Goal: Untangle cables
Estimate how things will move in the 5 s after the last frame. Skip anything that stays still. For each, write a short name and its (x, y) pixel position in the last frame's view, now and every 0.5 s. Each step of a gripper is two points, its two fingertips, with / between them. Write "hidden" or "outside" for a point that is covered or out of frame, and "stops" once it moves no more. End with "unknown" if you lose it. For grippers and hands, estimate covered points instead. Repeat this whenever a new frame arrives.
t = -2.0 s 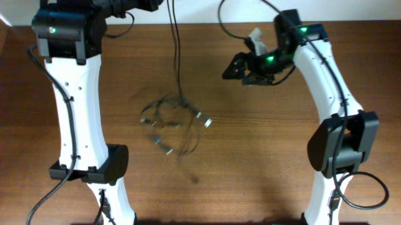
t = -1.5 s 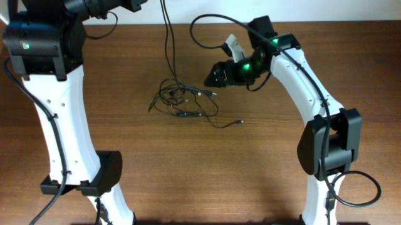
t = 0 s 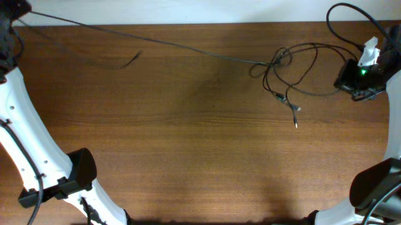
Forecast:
black cable with silver plug: (135, 44) (141, 50) (90, 72) (76, 116) (66, 153) (67, 156) (67, 158) (66, 159) (66, 159) (51, 163) (32, 163)
thick black cable: (301, 72) (301, 88) (263, 86) (263, 88) stops
thin black cable: (289, 75) (294, 91) (252, 97) stops
robot's left gripper: outside outside outside outside outside outside (34, 134)/(42, 115) (94, 136)/(101, 127) (101, 144)/(109, 136) (86, 147)/(86, 147) (20, 170)/(29, 139)
robot's right gripper: (335, 84)/(335, 84) (339, 104)/(340, 104) (265, 92)/(265, 92) (268, 97)/(268, 97) (268, 99)/(268, 99) (268, 99)/(268, 99) stops

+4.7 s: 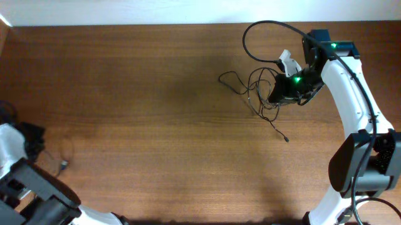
black cable with silver plug: (41, 166) (27, 162) (22, 164) stops
thick black cable: (264, 90) (264, 90) (263, 89) (249, 86) (242, 87) (204, 77) (183, 67) (166, 63) (148, 69) (125, 62) (119, 77)
thin black cable: (254, 98) (254, 98) (253, 98) (240, 95) (233, 98) (213, 102) (200, 102) (195, 99) (203, 94) (254, 75) (337, 82)
robot's left gripper: (39, 148)/(39, 148) outside/(1, 108) (25, 97)/(51, 75) (175, 62)/(199, 59) (231, 67)/(240, 70) (179, 36)/(179, 36) outside outside (97, 22)/(97, 22) (40, 43)/(40, 43) outside
robot's right gripper: (270, 101)/(270, 101) (271, 101)/(271, 101) (271, 101)/(271, 101) (252, 94)/(252, 94) (246, 99)/(246, 99) (250, 93)/(276, 97) (213, 90)/(236, 90) (220, 92)/(245, 91) (219, 83)/(234, 75) (304, 49)/(304, 49) (392, 75)/(392, 75)

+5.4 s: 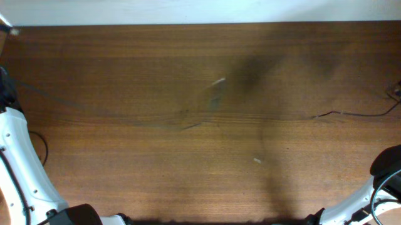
thick black cable: (94, 106) (71, 97) (35, 99) (19, 103) hidden (19, 103) stops
thin black cable: (370, 109) (321, 118) (315, 116) (308, 117) (278, 109) (226, 85) (215, 125) (215, 132) (220, 137) (226, 143) (232, 149)
robot's left gripper: outside outside outside (8, 87)/(41, 74) (49, 53)/(80, 42) (76, 44)/(101, 37) (95, 44)/(121, 39) (169, 96)/(189, 96) (189, 118)/(189, 118) (216, 129)/(235, 148) (226, 136)/(237, 154)
robot's right gripper: outside (370, 80)/(370, 80) (354, 78)/(355, 78) (354, 79)/(354, 79) (262, 70)/(262, 70) (244, 42)/(244, 42) (209, 84)/(237, 85) (289, 59)/(315, 70) (291, 64)/(320, 74) stops

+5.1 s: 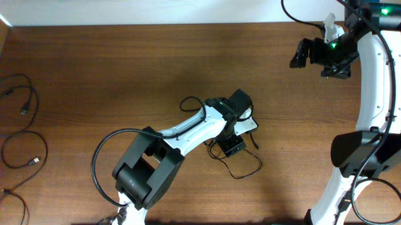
thin black cable: (233, 150) (226, 106) (94, 44) (86, 60) (85, 64) stops
robot's left gripper: (225, 137)/(236, 153) (217, 93)/(217, 93) (76, 20)/(77, 20) (54, 43)/(85, 38) (41, 47)/(83, 42) (53, 67)/(92, 61) stops
robot's right gripper: (291, 65)/(320, 74) (291, 66)/(320, 74) (291, 67)/(320, 75) (291, 68)/(320, 76) (315, 63)/(352, 68) (326, 70)/(368, 74) (315, 73)/(353, 75) (309, 74)/(343, 75) (323, 67)/(367, 62) (304, 122)/(346, 114) (286, 138)/(320, 132)

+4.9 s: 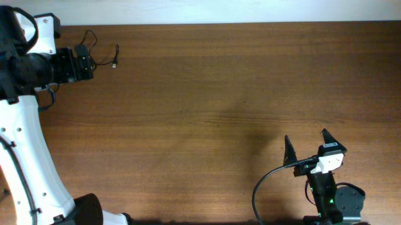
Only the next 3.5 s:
robot's left gripper: (54, 67)/(93, 61) (54, 67)/(93, 61) (54, 63)/(93, 57) (96, 111)/(134, 114) (111, 136)/(145, 138) stops

